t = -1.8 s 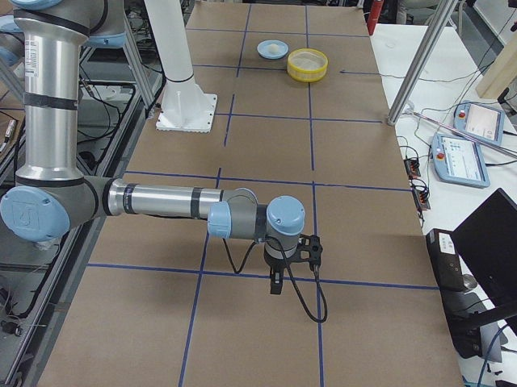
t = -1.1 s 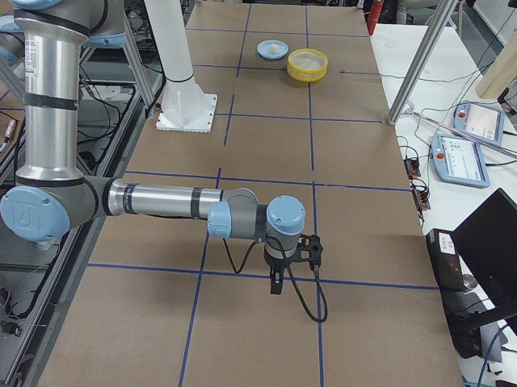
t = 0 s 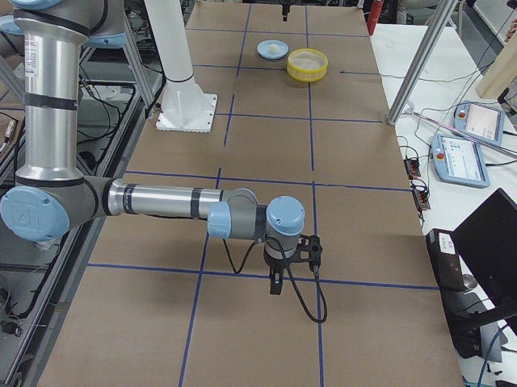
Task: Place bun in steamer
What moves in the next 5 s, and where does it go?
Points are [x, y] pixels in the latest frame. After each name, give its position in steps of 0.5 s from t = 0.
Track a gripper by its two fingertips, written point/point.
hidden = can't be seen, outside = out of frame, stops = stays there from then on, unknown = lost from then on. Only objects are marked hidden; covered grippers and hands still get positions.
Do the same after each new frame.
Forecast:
white bun: [274, 48] [274, 48] [274, 48] [274, 48] [274, 48] [274, 48] [274, 48] [274, 47] [276, 43] [277, 39] [284, 30]
right gripper: [285, 21]/[285, 18] [280, 29]/[280, 25] [277, 37]/[277, 32] [275, 44]/[275, 39] [272, 51]/[272, 46] [272, 51]/[272, 47] [272, 52]/[272, 48] [272, 51]/[272, 47] [274, 46]/[274, 42] [276, 41]/[276, 37] [282, 31]/[282, 28]

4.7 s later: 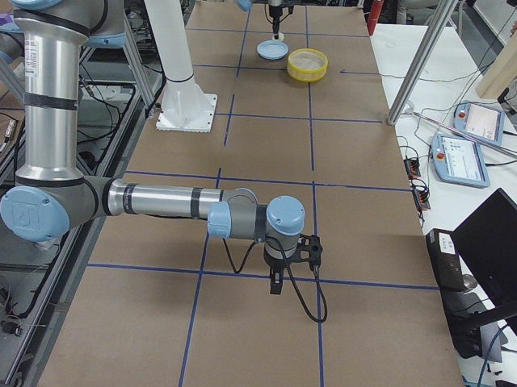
white bun: [278, 37] [288, 25] [297, 20] [302, 44] [304, 59] stops
right gripper: [276, 39]/[276, 35] [286, 27]/[286, 24] [295, 22]/[295, 19] [300, 46]/[300, 42] [303, 60]/[303, 56] [304, 60]/[304, 56] [305, 60]/[305, 56] outside outside outside outside

